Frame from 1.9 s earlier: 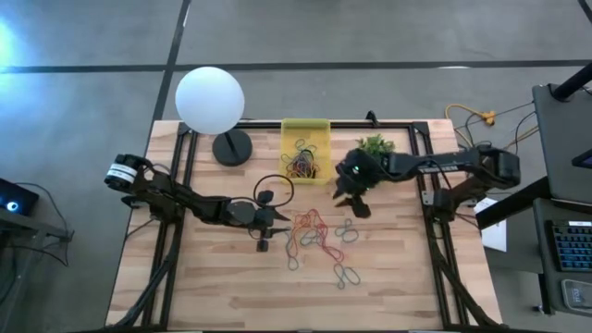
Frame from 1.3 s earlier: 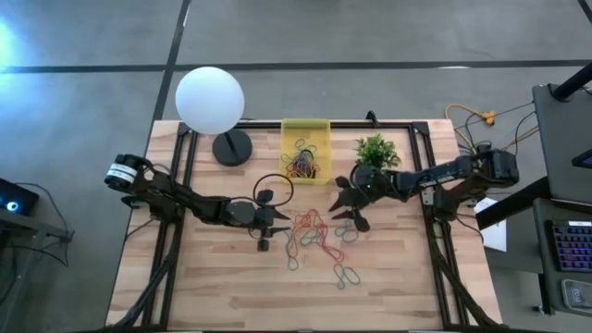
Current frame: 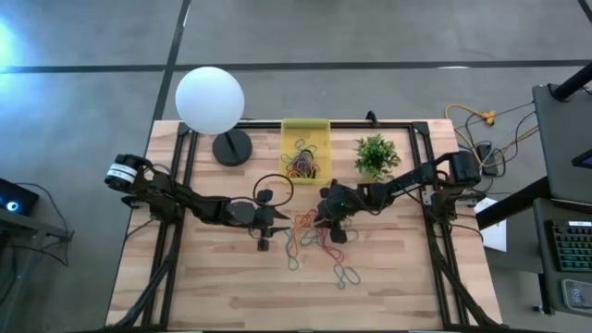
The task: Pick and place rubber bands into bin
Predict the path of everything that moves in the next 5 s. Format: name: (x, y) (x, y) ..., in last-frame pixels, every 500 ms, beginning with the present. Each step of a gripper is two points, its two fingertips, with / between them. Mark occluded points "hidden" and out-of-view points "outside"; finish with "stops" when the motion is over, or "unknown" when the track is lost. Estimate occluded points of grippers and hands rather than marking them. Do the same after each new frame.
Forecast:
red rubber band: (312, 220) (312, 220) (312, 220) (313, 218) (314, 217) (315, 217) (315, 216) (314, 216) (314, 216) (312, 212) (308, 201)
robot's right gripper: (314, 226)/(314, 223) (315, 226)/(315, 222) (316, 227)/(315, 224) (318, 217)/(318, 214) (319, 211)/(320, 208) (322, 210)/(322, 207) (322, 216)/(321, 213) (320, 218)/(320, 215) (320, 217)/(320, 216) (318, 212)/(318, 212) (317, 185)/(317, 185)

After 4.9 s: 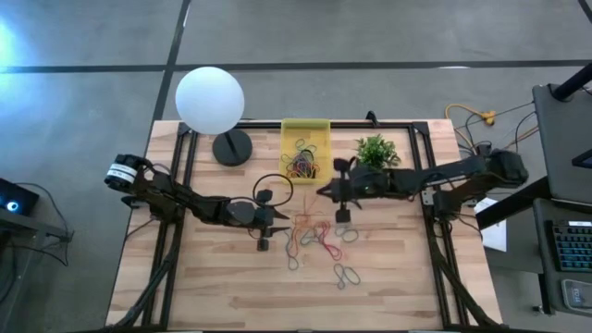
red rubber band: (309, 203) (306, 189) (303, 175) (301, 164) stops
robot's right gripper: (317, 192)/(317, 192) (316, 155)/(316, 155) (303, 147)/(303, 147) (305, 155)/(305, 155) (311, 170)/(310, 164) (330, 218)/(327, 212) (322, 236)/(319, 230) (317, 233)/(316, 228) (316, 235)/(316, 231) stops

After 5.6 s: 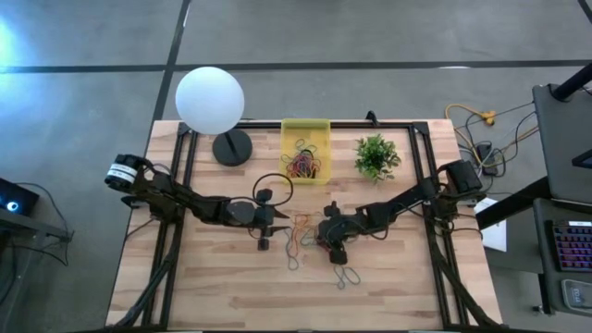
red rubber band: (329, 244) (329, 244) (329, 244) (328, 244) (329, 244) (329, 244) (329, 244) (329, 242) (326, 228) (325, 191) (319, 156)
robot's right gripper: (317, 243)/(317, 239) (315, 243)/(315, 239) (314, 240)/(314, 235) (315, 233)/(315, 229) (315, 230)/(315, 226) (319, 228)/(319, 225) (319, 226)/(319, 224) (318, 223)/(318, 223) (318, 216)/(318, 216) (321, 180)/(321, 180) (316, 141)/(316, 140)

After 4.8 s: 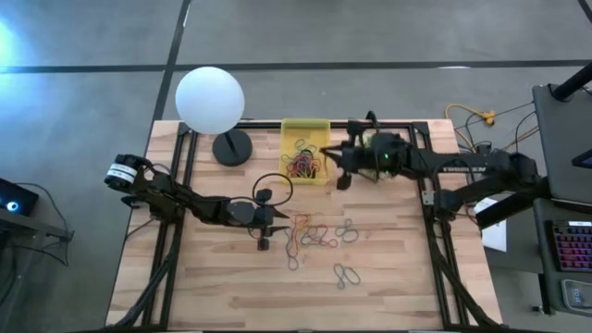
red rubber band: (325, 161) (310, 148) (301, 154) stops
robot's left gripper: (289, 218)/(289, 226) (289, 218)/(289, 226) (289, 218)/(289, 226) (288, 224)/(287, 231) (287, 221)/(287, 228) (296, 223)/(295, 231) (303, 226)/(302, 232) (303, 226)/(302, 228) (303, 225)/(303, 229) (302, 224)/(302, 230) (303, 225)/(303, 225)
robot's right gripper: (320, 150)/(320, 150) (305, 138)/(305, 138) (298, 149)/(298, 147) (311, 181)/(309, 173) (330, 231)/(326, 223) (340, 241)/(336, 233) (345, 239)/(342, 231) stops

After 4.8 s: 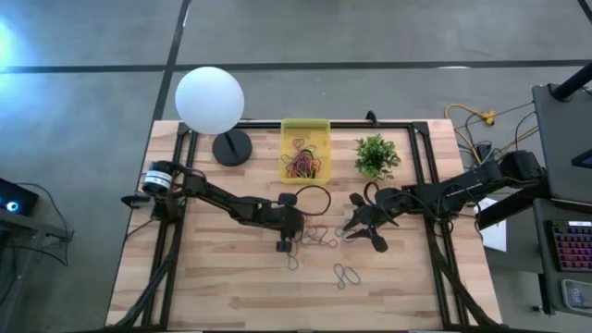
orange rubber band: (301, 227) (302, 225) (306, 219) (311, 212) (316, 205) (316, 188) (315, 172) (312, 165) stops
red-orange rubber band: (295, 239) (296, 238) (304, 231) (308, 227) (312, 225) (306, 239) (302, 249) stops
robot's left gripper: (303, 224)/(302, 228) (305, 222)/(305, 222) (310, 210)/(310, 210) (314, 187)/(314, 187) (321, 193)/(321, 193) (322, 197)/(322, 197) (319, 161)/(319, 161) (315, 155)/(315, 155) (314, 153)/(316, 158) (301, 202)/(300, 208) (307, 218)/(306, 224)

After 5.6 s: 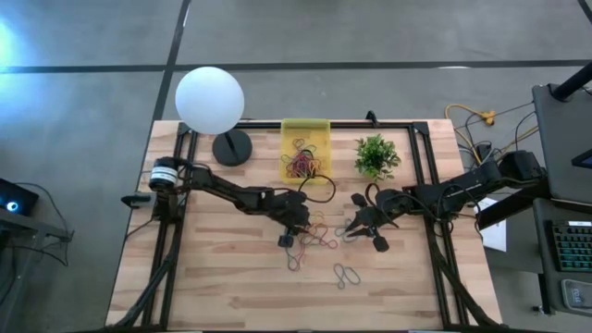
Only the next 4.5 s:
robot's left gripper: (310, 226)/(308, 232) (309, 229)/(307, 234) (308, 231)/(308, 231) (314, 225)/(314, 225) (313, 231)/(313, 231) (317, 237)/(317, 237) (316, 236)/(316, 236) (314, 236)/(314, 237) (315, 231)/(313, 235) (314, 236)/(312, 240)

